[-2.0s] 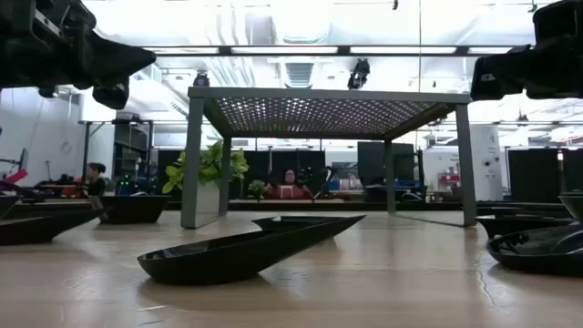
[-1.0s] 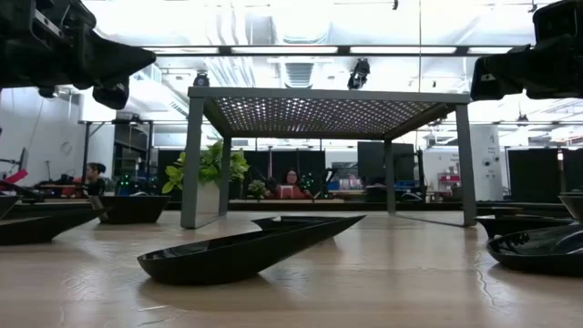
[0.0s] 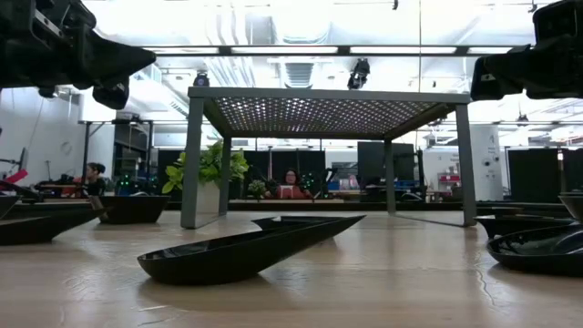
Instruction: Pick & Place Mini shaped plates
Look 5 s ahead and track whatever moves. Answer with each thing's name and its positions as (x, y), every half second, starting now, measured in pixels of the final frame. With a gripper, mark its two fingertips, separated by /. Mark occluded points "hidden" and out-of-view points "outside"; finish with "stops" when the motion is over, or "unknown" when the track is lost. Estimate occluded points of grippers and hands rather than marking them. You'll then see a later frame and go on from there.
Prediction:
robot's right gripper: (486, 61)/(486, 61) (477, 66)/(476, 66) (480, 61)/(480, 61) (500, 57)/(500, 57) (536, 93)/(536, 93) outside outside outside outside outside outside

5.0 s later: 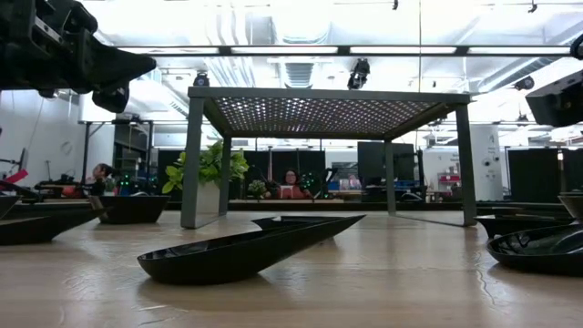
black square mini bowl: (576, 205) (577, 177) (541, 89) (460, 60) (407, 75) (369, 89) (370, 99) (373, 106) stops
robot's right gripper: outside outside (555, 68)/(555, 68) (462, 50)/(462, 50) (405, 75)/(405, 75) (372, 85)/(372, 85) (374, 93)/(374, 93) (382, 104)/(382, 104) (382, 104)/(381, 103) (379, 91)/(375, 89) (405, 63)/(406, 68)

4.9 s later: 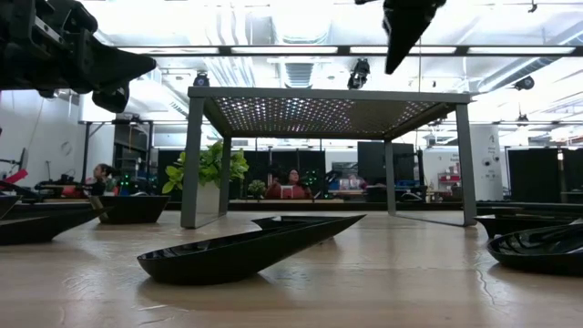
black square mini bowl: hidden hidden hidden hidden hidden hidden hidden hidden hidden (525, 69) (380, 15)
robot's right gripper: (392, 71)/(392, 73) (491, 1)/(490, 12) outside outside outside outside outside outside outside outside outside

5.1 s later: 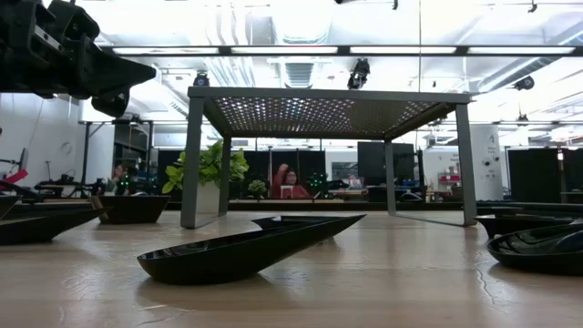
black square mini bowl: (344, 1) (366, 6) (375, 45) (379, 74) (376, 81) (374, 87) (374, 97) (373, 105) stops
robot's right gripper: outside outside (397, 41)/(397, 40) (390, 70)/(390, 70) (387, 77)/(387, 77) (387, 79)/(384, 77) (389, 77)/(385, 72) (395, 56)/(391, 53) (411, 20)/(405, 19) (429, 2)/(413, 9) outside/(528, 127)

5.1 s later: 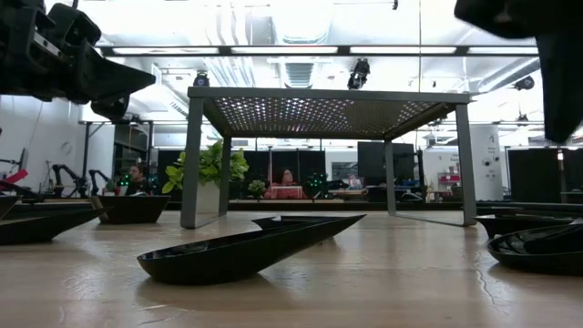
black teardrop mini plate: (547, 250) (547, 250) (547, 250) (547, 250) (547, 250) (547, 250) (546, 249) (540, 223) (502, 102) (411, 4) (390, 35)
robot's right gripper: outside/(549, 149) outside outside outside outside outside outside outside (530, 76)/(530, 76) outside (386, 39)/(385, 39)

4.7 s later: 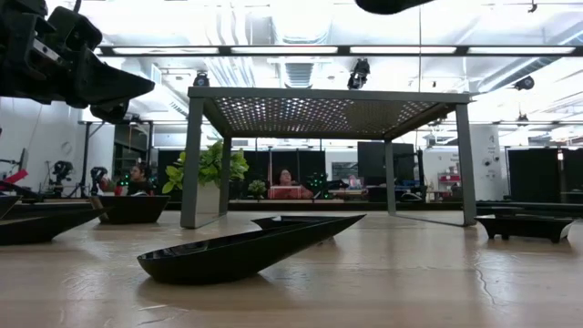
black teardrop mini plate: (393, 3) (389, 56) (383, 83) (382, 92) (381, 95) (380, 96) (379, 97) (379, 97) (379, 97) hidden hidden
robot's right gripper: (402, 0)/(402, 0) (388, 60)/(388, 60) (388, 87)/(388, 87) (384, 91)/(384, 91) (385, 93)/(384, 92) (380, 68)/(375, 67) outside (306, 31)/(299, 37) (299, 123)/(282, 120) (343, 176)/(316, 165) (313, 175)/(290, 162)

